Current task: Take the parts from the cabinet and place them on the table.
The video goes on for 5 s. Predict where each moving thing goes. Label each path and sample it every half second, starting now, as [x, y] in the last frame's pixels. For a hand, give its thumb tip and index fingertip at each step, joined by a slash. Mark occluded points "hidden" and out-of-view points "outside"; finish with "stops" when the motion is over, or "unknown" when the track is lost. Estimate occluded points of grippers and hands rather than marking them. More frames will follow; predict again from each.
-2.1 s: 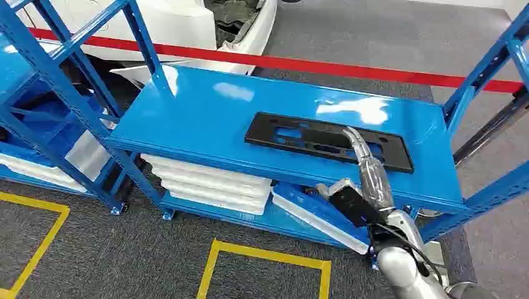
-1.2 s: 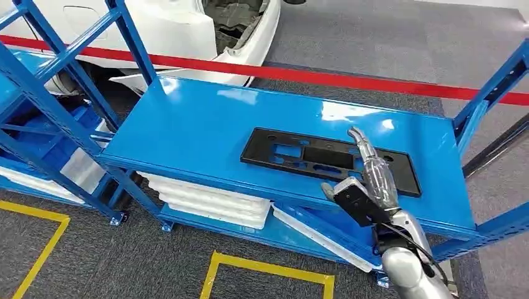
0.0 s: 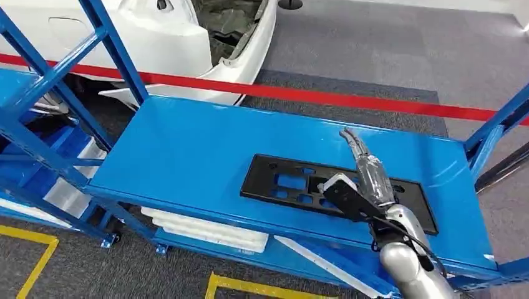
black license plate bracket: [338, 193] [342, 196] [346, 199] [347, 200] stops
right robot hand: [320, 187]/[341, 133] [301, 198]/[309, 152] [282, 210]/[278, 171] [283, 212]/[277, 175] [288, 211]/[283, 176] [295, 212]/[289, 179] [301, 212]/[296, 178] [306, 209]/[302, 171] [310, 206]/[307, 167] [312, 204]/[311, 171] [315, 201]/[314, 175]

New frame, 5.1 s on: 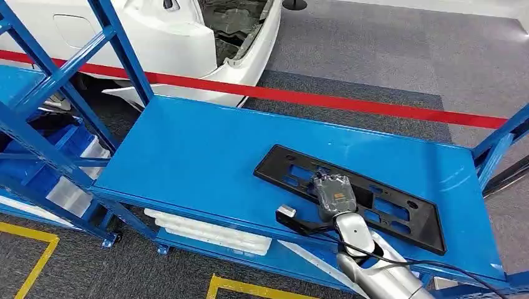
black license plate bracket: [351, 198] [354, 178] [337, 157] [337, 152] [335, 139] [293, 147] [276, 168] [284, 163] [293, 158] [301, 153] [312, 154]
right robot hand: [315, 201]/[315, 176] [315, 179]/[318, 159] [323, 167]/[320, 149] [325, 164]/[322, 147] [319, 154]/[317, 135] [269, 173]/[257, 152] [255, 192]/[241, 172] [266, 186]/[253, 164] [276, 179]/[266, 157] [286, 172]/[278, 149] [298, 168]/[291, 147]

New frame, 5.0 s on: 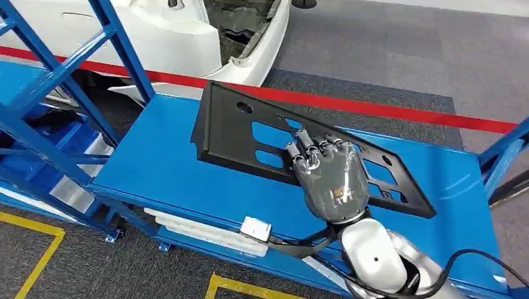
black license plate bracket: [312, 154] [313, 153] [313, 152] [324, 147] [335, 141] [333, 139] [328, 138] [324, 137] [321, 135] [319, 132] [337, 128]
right robot hand: [298, 168]/[291, 147] [298, 168]/[291, 146] [298, 167]/[292, 145] [309, 158]/[305, 137] [319, 149]/[317, 129] [318, 146]/[316, 126] [313, 145]/[312, 124] [310, 144]/[308, 123] [310, 143]/[313, 124] [314, 142]/[325, 126] [332, 139]/[346, 123]

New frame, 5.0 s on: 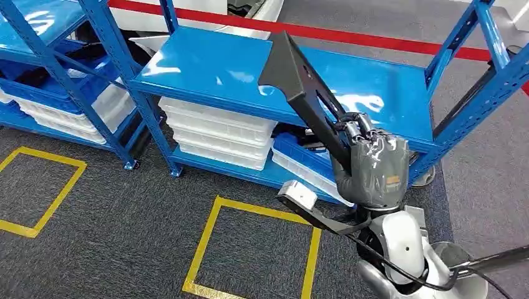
black license plate bracket: [337, 128] [331, 124] [342, 127] [338, 128] [334, 127] [332, 125] [331, 126] [345, 127] [353, 124] [362, 122] [378, 120]
right robot hand: [332, 139]/[346, 123] [325, 135]/[339, 119] [335, 139]/[350, 122] [332, 138]/[347, 122] [328, 137]/[342, 121] [326, 134]/[341, 119] [323, 134]/[338, 119] [336, 137]/[353, 121] [343, 136]/[361, 120] [351, 135]/[371, 118] [365, 135]/[389, 120]

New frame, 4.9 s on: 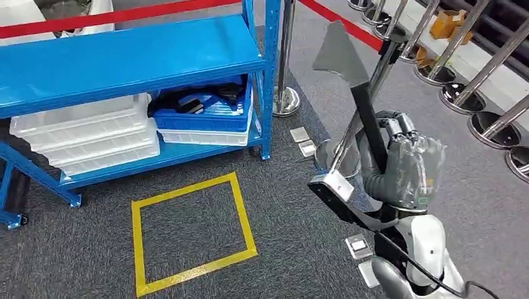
black license plate bracket: [372, 121] [403, 117] [391, 122] [401, 126] [410, 129] [415, 130] [414, 129] [420, 134] [420, 134] [432, 138] [432, 139]
right robot hand: [360, 135]/[383, 120] [382, 132]/[414, 121] [371, 137]/[403, 123] [380, 142]/[412, 126] [389, 147]/[422, 129] [393, 147]/[426, 130] [392, 147]/[425, 129] [397, 151]/[430, 132] [398, 150]/[431, 130] [407, 154]/[442, 135] [408, 154]/[443, 134]

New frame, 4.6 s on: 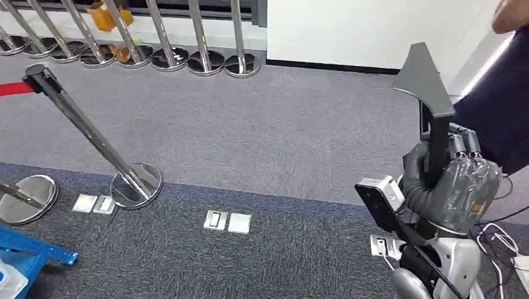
human hand (right in image): outside outside outside [431, 76]/[436, 85] [391, 65]/[397, 76] [354, 60]/[359, 70] [311, 56]/[317, 67] [277, 53]/[282, 63] [245, 52]/[251, 62] [207, 57]/[213, 67] [168, 64]/[176, 73]

